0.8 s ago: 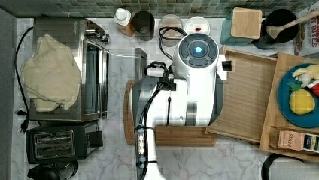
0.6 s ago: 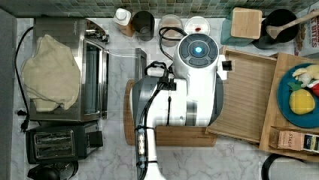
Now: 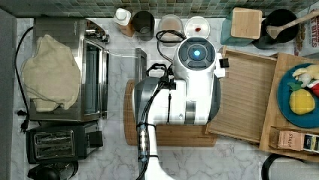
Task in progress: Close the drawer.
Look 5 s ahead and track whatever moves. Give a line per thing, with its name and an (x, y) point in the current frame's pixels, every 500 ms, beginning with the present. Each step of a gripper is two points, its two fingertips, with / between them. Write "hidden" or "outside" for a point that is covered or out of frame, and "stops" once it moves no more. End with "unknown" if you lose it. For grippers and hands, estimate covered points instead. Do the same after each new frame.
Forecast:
wooden drawer: (243, 95) (243, 95) (243, 95) (243, 95) (245, 96) (254, 98) (270, 101) (282, 104) (289, 105) (295, 106) (295, 106)
gripper: (188, 82)/(184, 80) (190, 83)/(186, 81) (190, 83)/(186, 81) (194, 81)/(190, 80) (202, 79)/(199, 78) (211, 81)/(208, 80) (227, 84)/(223, 83) (250, 89)/(245, 89) (255, 90)/(250, 90) stops

